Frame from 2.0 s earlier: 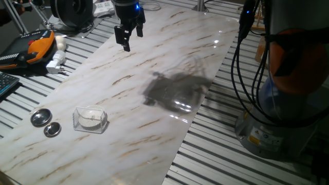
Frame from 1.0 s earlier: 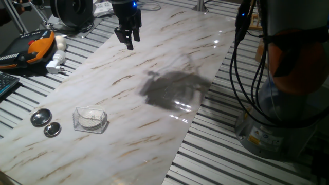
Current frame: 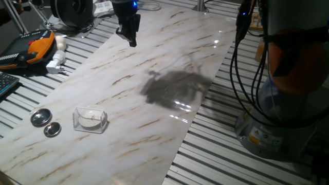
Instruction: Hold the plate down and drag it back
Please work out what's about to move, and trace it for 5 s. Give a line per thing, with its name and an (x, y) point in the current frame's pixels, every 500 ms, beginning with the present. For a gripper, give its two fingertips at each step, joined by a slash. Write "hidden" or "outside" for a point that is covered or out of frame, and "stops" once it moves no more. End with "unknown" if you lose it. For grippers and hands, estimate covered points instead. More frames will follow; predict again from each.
gripper: (133, 45)/(133, 45) (131, 50)/(131, 50) (128, 60)/(128, 60) (126, 65)/(126, 65) (124, 68)/(124, 68) (123, 71)/(123, 71) (123, 72)/(123, 72) (123, 72)/(123, 72) (123, 72)/(123, 72) (122, 75)/(122, 75) (115, 80)/(115, 80)

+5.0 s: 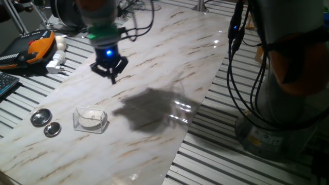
gripper: (112, 82)/(112, 82) (108, 88)/(108, 88) (106, 94)/(106, 94) (106, 95)/(106, 95) (106, 95)/(106, 95) (105, 95)/(105, 95) (102, 99)/(102, 99) (99, 102)/(99, 102) (97, 104)/(97, 104) stops

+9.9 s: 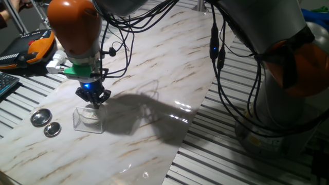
small white plate: (93, 114) (95, 112) (96, 110) (97, 108) (97, 108) (98, 107) (99, 106) (100, 104) (101, 103) (102, 101) (104, 99)
gripper: (96, 106)/(96, 106) (98, 104)/(98, 104) (100, 100)/(100, 100) (101, 100)/(101, 100) (100, 101)/(100, 101) (101, 99)/(101, 99) (102, 98)/(102, 98) (103, 97)/(103, 97) (104, 95)/(104, 95) (106, 94)/(106, 94) (108, 92)/(108, 92)

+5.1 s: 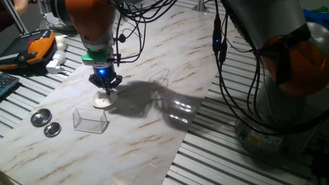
small white plate: (104, 99) (106, 96) (107, 94) (108, 94) (108, 94) (108, 92) (108, 92) stops
gripper: (108, 92)/(108, 92) (109, 90)/(109, 90) (110, 88)/(110, 88) (110, 89)/(110, 89) (111, 88)/(111, 88) (112, 87)/(112, 87) (113, 87)/(113, 87) stops

